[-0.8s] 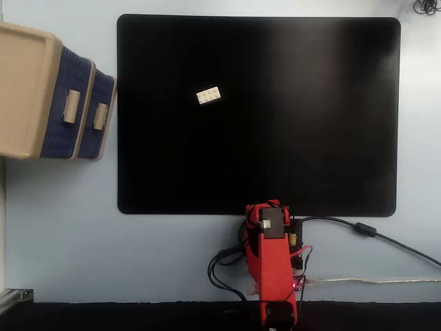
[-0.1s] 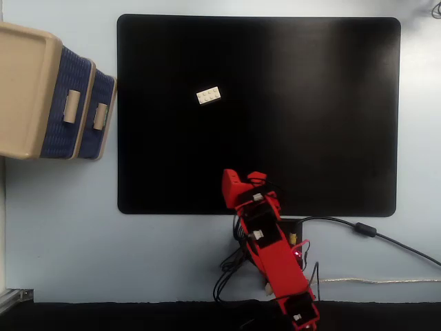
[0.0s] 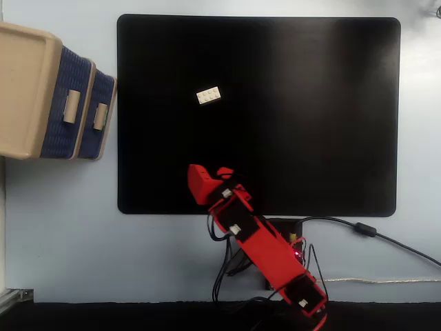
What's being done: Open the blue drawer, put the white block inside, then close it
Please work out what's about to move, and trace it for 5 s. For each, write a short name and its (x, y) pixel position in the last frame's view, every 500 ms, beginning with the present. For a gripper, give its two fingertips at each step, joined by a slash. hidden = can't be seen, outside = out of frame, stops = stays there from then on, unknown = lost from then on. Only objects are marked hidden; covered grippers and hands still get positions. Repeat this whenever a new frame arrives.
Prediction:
blue drawer with beige handle: (68, 109) (68, 109) (68, 109) (83, 112) (107, 118) (119, 122) stops
red robot gripper: (192, 166)/(221, 170) (130, 121)/(142, 125) (98, 113)/(107, 116) (114, 119)/(121, 122) (137, 125)/(144, 128) (164, 134)/(171, 136) (181, 129)/(190, 128) (191, 114)/(205, 109) (201, 99)/(220, 91) stops

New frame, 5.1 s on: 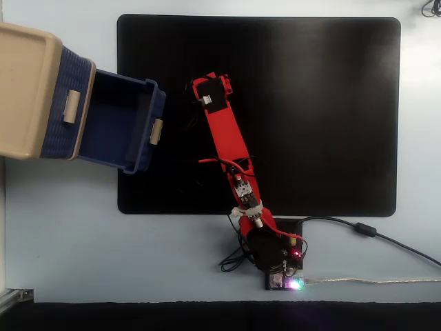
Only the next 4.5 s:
white block: hidden hidden (123, 126) (114, 119) (113, 119) hidden hidden hidden hidden hidden
blue drawer with beige handle: (119, 122) (119, 122) (119, 122) (119, 122) (119, 122) (96, 116) (72, 110) (68, 109) stops
red robot gripper: (203, 97)/(220, 90) (158, 111)/(174, 104) (114, 126)/(128, 117) (128, 114)/(143, 113) (154, 139)/(177, 130) (160, 131)/(185, 128) (165, 122)/(192, 126) (221, 171)/(240, 172) (264, 210)/(276, 208) (267, 212)/(279, 211)

